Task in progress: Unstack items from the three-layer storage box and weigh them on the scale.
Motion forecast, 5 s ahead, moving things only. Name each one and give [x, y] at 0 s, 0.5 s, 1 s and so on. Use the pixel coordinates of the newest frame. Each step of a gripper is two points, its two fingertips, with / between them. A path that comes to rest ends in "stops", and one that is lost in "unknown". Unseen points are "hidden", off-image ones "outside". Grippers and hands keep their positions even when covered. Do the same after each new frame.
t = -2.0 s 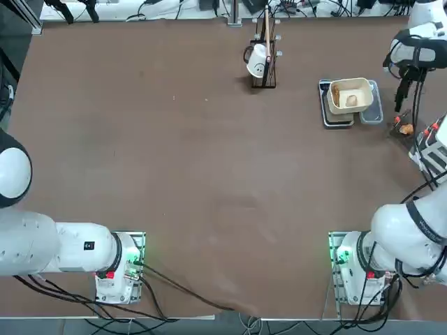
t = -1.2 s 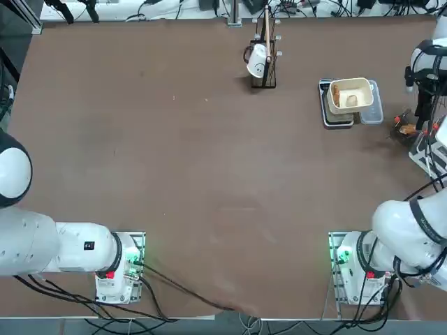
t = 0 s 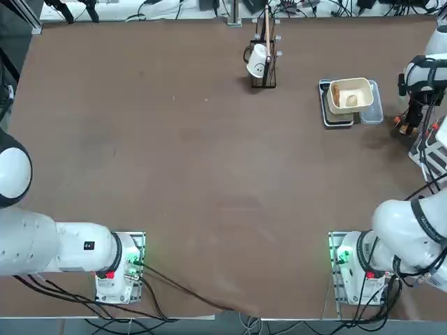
small brown bread piece: [407, 129] [407, 129] [409, 131] [408, 124] [399, 104] [379, 89] [354, 92] [344, 99] [347, 100] stops
right gripper: [406, 125]/[408, 135] [405, 126]/[407, 135] [408, 128]/[409, 135] [406, 122]/[408, 128] [396, 103]/[398, 108] [376, 89]/[379, 90] [360, 85]/[368, 83] [363, 90]/[373, 89] [375, 103]/[381, 103] [386, 115]/[388, 117] [389, 124]/[392, 126]

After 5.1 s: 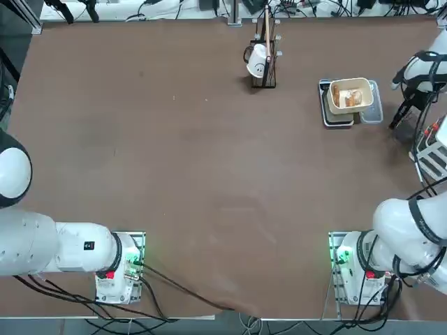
translucent drawer with red knob: [410, 131] [420, 141] [426, 147] stops
right gripper: [390, 126]/[393, 128] [400, 136]/[403, 138] [408, 147]/[411, 149] [408, 144]/[411, 146] [409, 144]/[413, 147] [410, 144]/[414, 147] [412, 128]/[417, 129] [413, 95]/[422, 94] [416, 62]/[437, 61] [407, 33]/[431, 32] [371, 21]/[395, 22]

